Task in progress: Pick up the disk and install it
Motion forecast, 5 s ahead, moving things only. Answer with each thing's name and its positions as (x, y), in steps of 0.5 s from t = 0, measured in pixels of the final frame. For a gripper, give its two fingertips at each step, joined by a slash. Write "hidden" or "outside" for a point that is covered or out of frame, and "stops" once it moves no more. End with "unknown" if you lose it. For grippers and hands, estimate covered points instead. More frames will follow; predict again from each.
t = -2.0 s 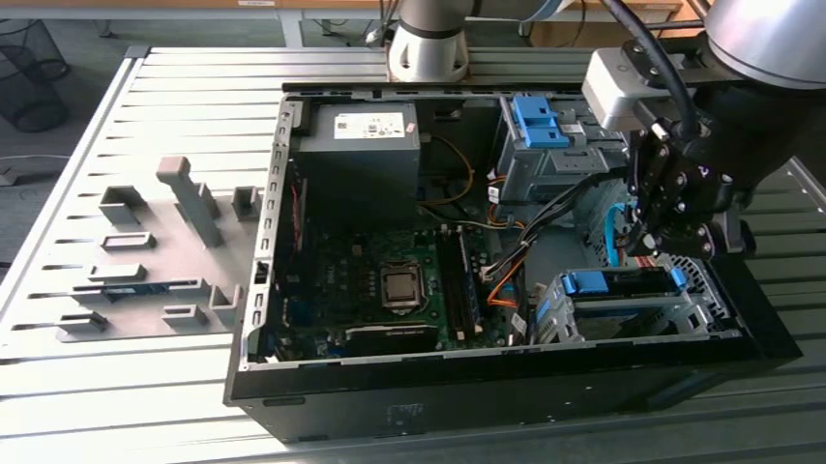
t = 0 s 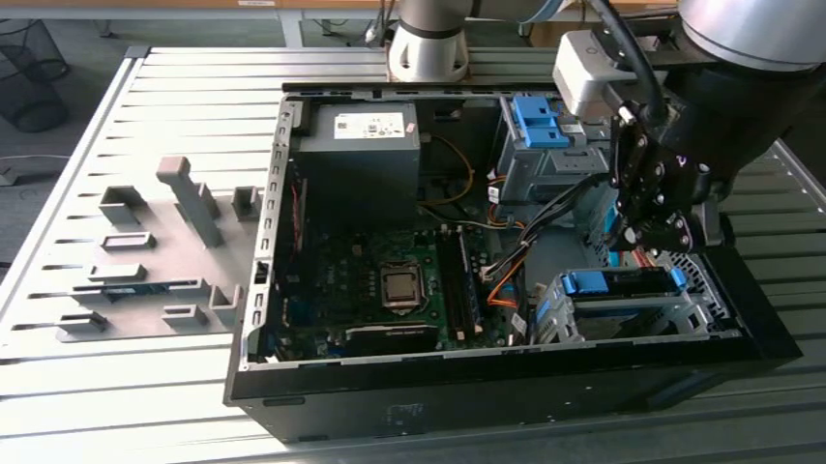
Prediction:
gripper: (624, 240)/(624, 240) (628, 233)/(629, 234) (632, 227)/(632, 228) (636, 222)/(636, 222) (636, 217)/(636, 218) (634, 207)/(634, 207) (633, 197)/(633, 198) (631, 194)/(631, 195) stops

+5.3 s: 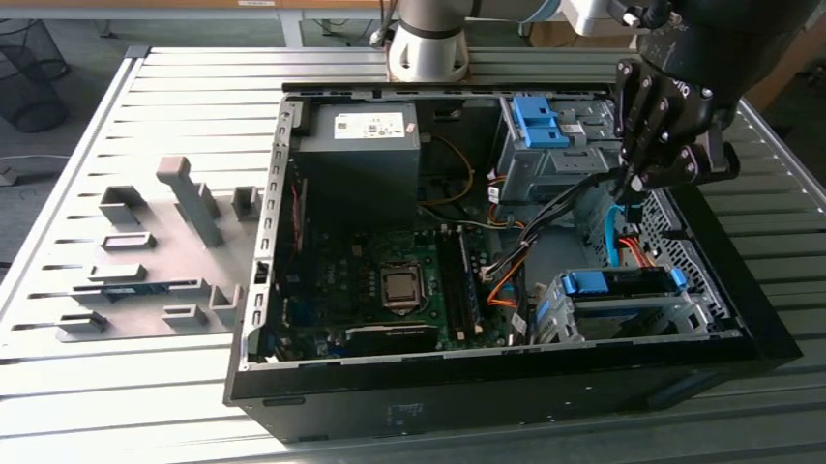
gripper: (628, 191)/(631, 198) (628, 194)/(631, 200) (625, 194)/(629, 200) (622, 192)/(629, 204) (625, 199)/(632, 210) (627, 204)/(635, 215) (628, 206)/(635, 217) (631, 207)/(638, 218) (632, 208)/(640, 219) (634, 213)/(637, 218) (632, 216)/(635, 221)

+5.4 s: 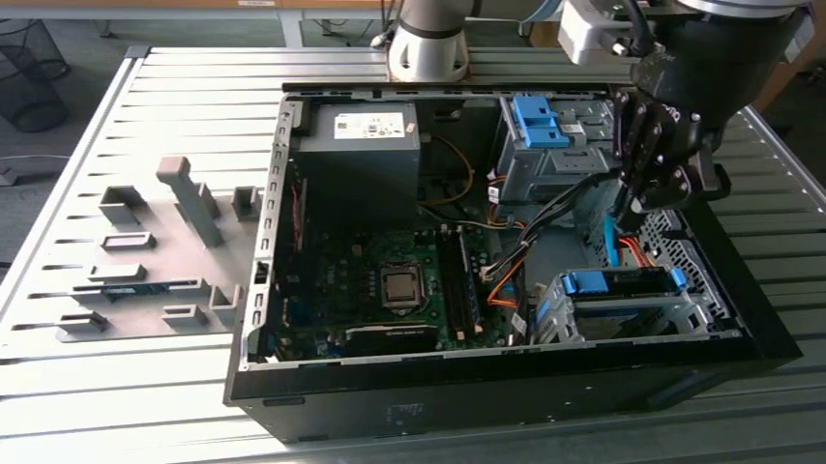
gripper: (629, 213)/(631, 217) (628, 214)/(630, 219) (634, 225)/(637, 230) (634, 230)/(636, 236) (634, 239)/(636, 245) (632, 243)/(634, 249) (633, 244)/(636, 250) (631, 248)/(633, 254) (630, 254)/(633, 259) stops

